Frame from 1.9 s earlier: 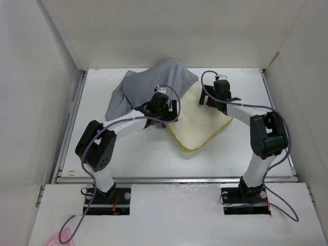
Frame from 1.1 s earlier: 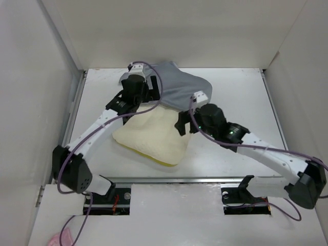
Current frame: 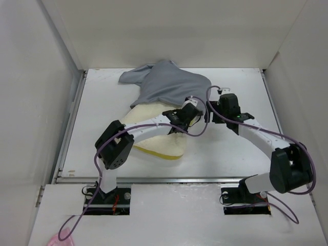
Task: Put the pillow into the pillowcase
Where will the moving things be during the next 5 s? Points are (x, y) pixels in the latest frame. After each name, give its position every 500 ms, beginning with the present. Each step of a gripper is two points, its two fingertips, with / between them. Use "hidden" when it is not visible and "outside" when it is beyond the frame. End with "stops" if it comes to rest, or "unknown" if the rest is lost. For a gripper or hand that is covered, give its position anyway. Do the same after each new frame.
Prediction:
cream pillow with yellow edge: (160, 118) (158, 115) (174, 105) (187, 100) (189, 103) (189, 103) (190, 102) (192, 102) (193, 102) (195, 114) (196, 131)
gray pillowcase: (169, 85) (165, 83) (188, 82) (210, 87) (218, 94) (218, 95) (219, 95) (215, 97) (206, 101) (217, 114) (229, 132)
robot's left gripper: (181, 126)/(182, 127) (179, 122)/(180, 123) (180, 104)/(181, 104) (183, 99)/(196, 100) (167, 110)/(186, 110) (142, 103)/(159, 98) (161, 108)/(163, 107) (167, 104)/(168, 104) (169, 94)/(171, 94) (173, 104)/(176, 103) (149, 120)/(162, 115)
robot's right gripper: (204, 117)/(218, 117) (199, 108)/(206, 108) (188, 112)/(188, 112) (186, 117)/(187, 116) (189, 136)/(204, 130) (188, 112)/(203, 107) (191, 103)/(196, 101) (177, 94)/(177, 94) (160, 88)/(160, 88) (166, 95)/(166, 95) (167, 122)/(177, 114)

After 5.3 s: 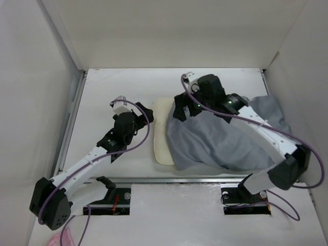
cream pillow with yellow edge: (195, 132) (195, 132) (196, 132) (190, 118) (188, 112) (188, 111) (188, 111) (183, 104) (168, 95) (153, 99) (150, 106)
gray pillowcase: (229, 133) (229, 133) (222, 126) (188, 101) (176, 96) (175, 96) (175, 95) (172, 90) (155, 88) (140, 90) (139, 94)
robot's left gripper: (136, 117)/(151, 110) (157, 95)/(172, 93) (160, 115)/(160, 115) (163, 136)/(174, 137) (133, 125)/(150, 120) (156, 145)/(172, 148) (166, 138)/(176, 140) (173, 128)/(174, 128) (167, 127)/(168, 127) (144, 127)/(164, 126) (159, 129)/(178, 131)
robot's right gripper: (173, 115)/(187, 107) (198, 138)/(215, 138) (197, 144)/(213, 146) (188, 103)/(204, 102) (182, 119)/(200, 114) (194, 149)/(210, 145) (201, 145)/(201, 145) (194, 127)/(194, 127) (172, 101)/(172, 101) (161, 103)/(176, 101) (194, 106)/(207, 110)

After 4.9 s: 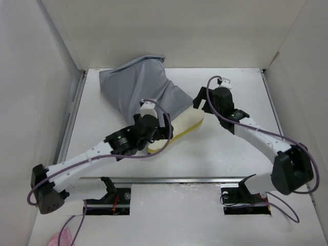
cream pillow with yellow edge: (152, 106) (142, 108) (138, 105) (133, 99) (132, 98) (132, 97) (149, 96) (154, 99) (154, 100) (154, 100) (156, 97)
gray pillowcase: (140, 94) (134, 96) (132, 94) (128, 92) (127, 93) (128, 94) (149, 95) (156, 101) (156, 103) (156, 103) (159, 101)
robot's left gripper: (153, 127)/(172, 128) (169, 128)/(188, 135) (158, 132)/(174, 138) (155, 122)/(156, 122) (150, 113)/(152, 113) (150, 113)/(151, 113) (157, 104)/(174, 101) (158, 139)/(177, 140) (122, 159)/(136, 147) (120, 159)/(130, 144) (125, 138)/(138, 124)
robot's right gripper: (193, 101)/(208, 105) (177, 118)/(185, 118) (201, 108)/(212, 111) (194, 119)/(205, 118) (161, 113)/(171, 108) (170, 110)/(170, 110) (191, 129)/(191, 129) (195, 131)/(205, 129) (171, 145)/(181, 137) (151, 145)/(161, 139) (157, 122)/(171, 123)

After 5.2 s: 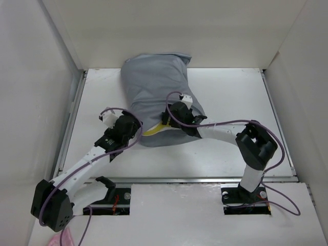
cream pillow with yellow edge: (157, 96) (157, 96) (157, 97) (157, 98) (158, 97) (156, 94) (157, 93) (160, 95) (165, 101) (165, 99) (167, 91)
gray pillowcase: (160, 100) (160, 100) (160, 100) (160, 100) (160, 94) (157, 92) (159, 92) (161, 93) (164, 97) (164, 95) (164, 88)
robot's left gripper: (126, 132)/(138, 120) (139, 136)/(145, 132) (133, 146)/(142, 140) (137, 138)/(137, 138) (137, 127)/(137, 127) (139, 119)/(139, 119) (143, 115)/(143, 115) (137, 104)/(138, 104) (135, 73)/(136, 73) (133, 71)/(134, 70) (115, 70)/(116, 70)
robot's right gripper: (164, 118)/(177, 121) (163, 121)/(177, 123) (164, 121)/(178, 123) (163, 125)/(176, 124) (161, 131)/(172, 124) (163, 123)/(171, 119) (157, 127)/(157, 127) (144, 110)/(149, 108) (186, 114)/(206, 108) (193, 134)/(205, 132) (223, 89)/(223, 89)

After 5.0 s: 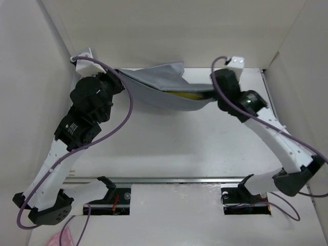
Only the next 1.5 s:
cream pillow with yellow edge: (167, 91) (172, 82) hidden hidden
gray pillowcase: (164, 88) (174, 89) (172, 108) (171, 124)
robot's left gripper: (115, 70)/(116, 70) (110, 87)/(117, 85) (94, 106)/(112, 94) (115, 108)/(134, 99)
robot's right gripper: (223, 89)/(223, 89) (223, 94)/(233, 95) (234, 102)/(254, 103) (209, 101)/(229, 102)

